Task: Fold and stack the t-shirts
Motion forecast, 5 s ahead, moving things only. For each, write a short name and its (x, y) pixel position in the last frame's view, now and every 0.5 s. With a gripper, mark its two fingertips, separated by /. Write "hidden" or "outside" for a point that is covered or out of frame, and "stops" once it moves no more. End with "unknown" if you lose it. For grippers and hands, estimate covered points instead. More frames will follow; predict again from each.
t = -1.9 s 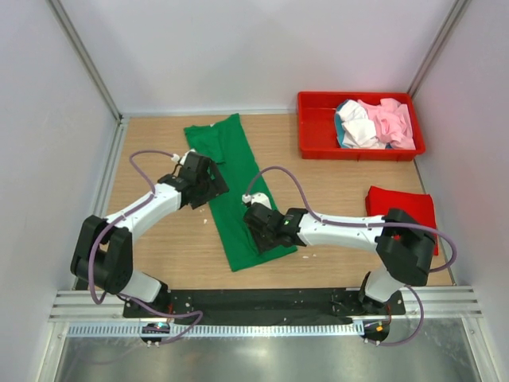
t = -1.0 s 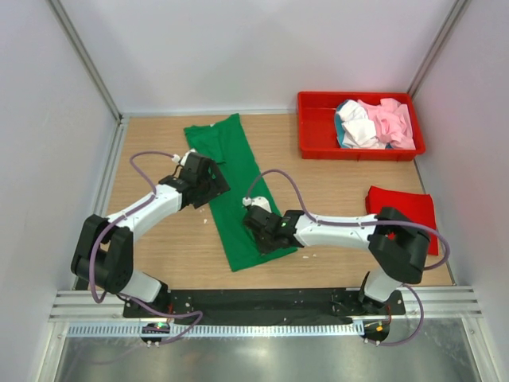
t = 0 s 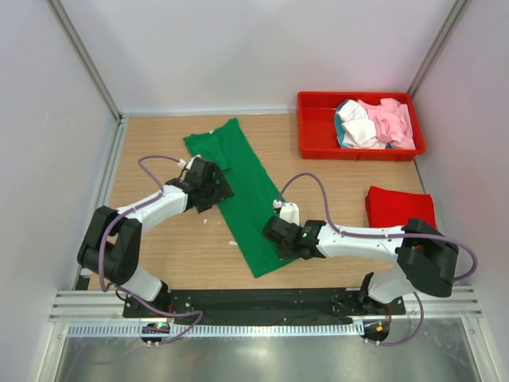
green t-shirt: (247, 198) (247, 198) (247, 198) (247, 198) (240, 203) (236, 208) stops
robot's left gripper: (213, 205)/(232, 194) (227, 233)/(247, 222) (243, 258)/(262, 247) (252, 266)/(262, 258) (243, 269)/(243, 269) (210, 278)/(224, 268) (185, 192)/(199, 178) (188, 158)/(192, 155) (189, 149)/(194, 145) (191, 154)/(195, 151) (200, 147)/(200, 147)
robot's right gripper: (283, 252)/(284, 252) (290, 252)/(298, 250) (294, 206)/(302, 206) (301, 212)/(309, 213) (300, 226)/(307, 228) (277, 238)/(293, 241) (247, 163)/(265, 165) (249, 148)/(260, 150) (246, 151)/(256, 153) (250, 154)/(251, 154) (256, 154)/(256, 154)

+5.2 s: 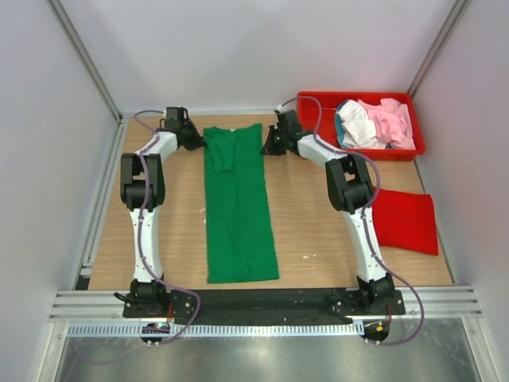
green t-shirt: (238, 205) (243, 203) (243, 203) (243, 203) (243, 203) (243, 203) (243, 203) (242, 197) (240, 185) (239, 176) (240, 174)
robot's left gripper: (206, 144)/(207, 144) (197, 140)/(212, 131) (202, 198)/(225, 187) (198, 262)/(215, 248) (206, 274)/(219, 263) (208, 274)/(217, 267) (206, 273)/(210, 271) (206, 269)/(206, 269) (206, 228)/(206, 228) (209, 182)/(210, 182) (209, 182)/(209, 182)
robot's right gripper: (263, 153)/(263, 153) (262, 144)/(279, 147) (264, 190)/(287, 193) (275, 252)/(295, 256) (272, 266)/(286, 271) (275, 271)/(284, 275) (276, 273)/(282, 275) (281, 275)/(281, 275) (277, 236)/(277, 236) (271, 186)/(271, 186) (271, 185)/(271, 185)

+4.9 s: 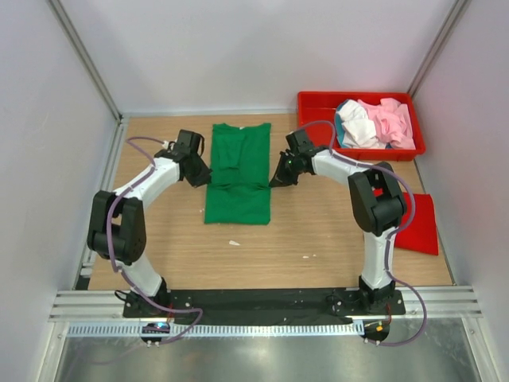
robot's left gripper: (209, 181)/(209, 181) (210, 182)/(210, 182) (204, 185)/(220, 174) (197, 173)/(219, 159) (207, 205)/(220, 198) (228, 183)/(228, 183) (230, 179)/(230, 179) (204, 170)/(226, 158) (199, 215)/(216, 203) (203, 218)/(217, 208) (205, 216)/(218, 206)
robot's right gripper: (271, 185)/(271, 185) (272, 181)/(272, 181) (272, 179)/(273, 179) (263, 163)/(285, 168) (268, 196)/(271, 197) (257, 178)/(258, 178) (263, 164)/(265, 164) (251, 164)/(275, 166) (271, 206)/(291, 212) (266, 203)/(282, 209) (265, 206)/(278, 212)

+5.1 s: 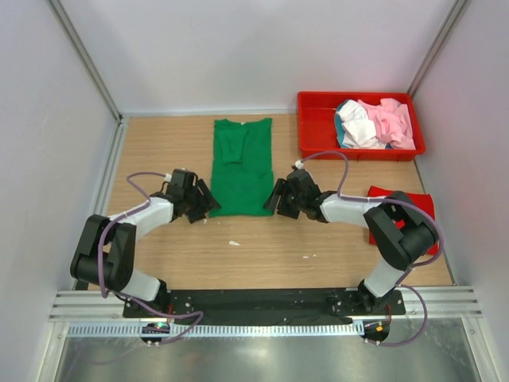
green t-shirt: (243, 168) (243, 168) (243, 169) (241, 181) (239, 196) (239, 192) (239, 181) (239, 175) (236, 170) (235, 163) (236, 159)
robot's left gripper: (206, 216)/(219, 206) (206, 215)/(218, 206) (212, 214)/(214, 213) (211, 230)/(211, 230) (207, 243)/(207, 243) (205, 233)/(205, 233) (206, 201)/(206, 201) (204, 176)/(204, 176) (207, 160)/(207, 160) (206, 142)/(206, 142) (208, 130)/(208, 130)
robot's right gripper: (264, 206)/(278, 212) (265, 208)/(275, 212) (270, 212)/(271, 213) (270, 227)/(270, 227) (270, 243)/(270, 243) (272, 236)/(272, 236) (268, 194)/(268, 194) (267, 170)/(267, 170) (266, 157)/(266, 157) (264, 148)/(264, 148) (267, 143)/(267, 143)

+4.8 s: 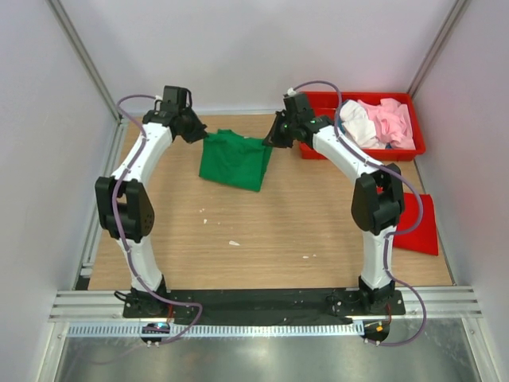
green t-shirt: (235, 160) (236, 157) (238, 155) (241, 152) (242, 151) (241, 151) (240, 152) (239, 152) (239, 152) (240, 153) (244, 161)
robot's left gripper: (207, 135)/(207, 135) (212, 126)/(212, 126) (217, 126)/(218, 125) (198, 124)/(215, 109) (224, 106)/(224, 106) (229, 128)/(229, 128) (223, 130)/(234, 120) (195, 104)/(215, 92) (195, 153)/(216, 145) (203, 167)/(215, 162) (221, 180)/(221, 180)
robot's right gripper: (265, 144)/(265, 144) (270, 142)/(270, 142) (273, 140)/(273, 140) (268, 127)/(278, 132) (265, 129)/(265, 129) (275, 143)/(275, 143) (275, 143)/(275, 143) (279, 122)/(290, 123) (290, 158)/(314, 165) (279, 163)/(301, 173) (281, 175)/(303, 184)

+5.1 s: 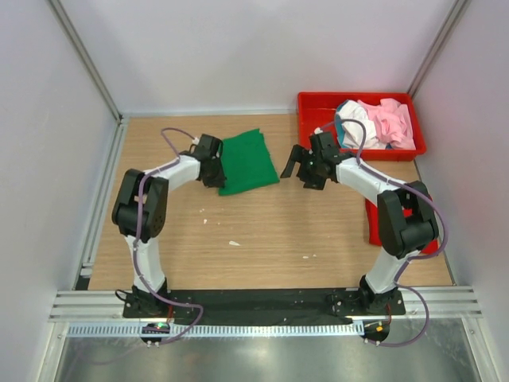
green t-shirt: (245, 162) (249, 205) (244, 232) (244, 231) (243, 231) (270, 232) (311, 225) (348, 216) (374, 210) (377, 209) (380, 209)
robot's left gripper: (223, 186)/(223, 186) (227, 239)/(228, 239) (187, 253)/(215, 244) (182, 226)/(211, 215) (170, 225)/(199, 211) (161, 223)/(189, 209) (154, 214)/(183, 201) (152, 212)/(182, 200) (160, 202)/(191, 193) (161, 201)/(193, 192) (163, 195)/(196, 187)
robot's right gripper: (282, 177)/(303, 186) (280, 199)/(302, 204) (272, 220)/(293, 225) (269, 226)/(286, 233) (267, 225)/(271, 226) (296, 224)/(296, 225) (345, 215)/(346, 215) (378, 199)/(378, 199) (395, 193)/(395, 193) (399, 191)/(400, 191) (409, 190)/(410, 190)

